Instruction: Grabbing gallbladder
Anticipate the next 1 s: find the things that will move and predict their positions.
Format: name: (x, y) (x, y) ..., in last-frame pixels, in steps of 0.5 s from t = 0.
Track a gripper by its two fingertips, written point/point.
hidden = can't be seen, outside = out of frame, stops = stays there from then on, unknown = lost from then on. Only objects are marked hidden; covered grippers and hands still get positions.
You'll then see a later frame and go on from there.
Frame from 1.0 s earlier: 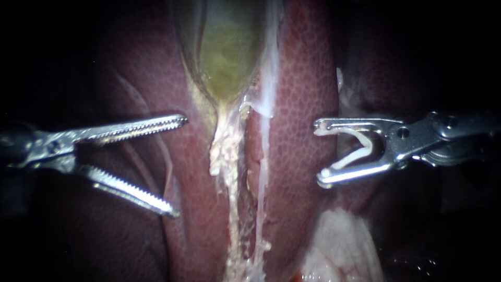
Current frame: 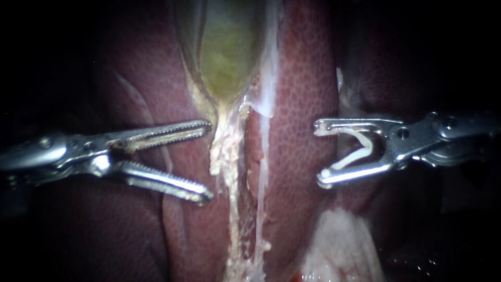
left gripper: (211, 126)/(211, 198) (228, 133)/(231, 177) (229, 145)/(229, 151)

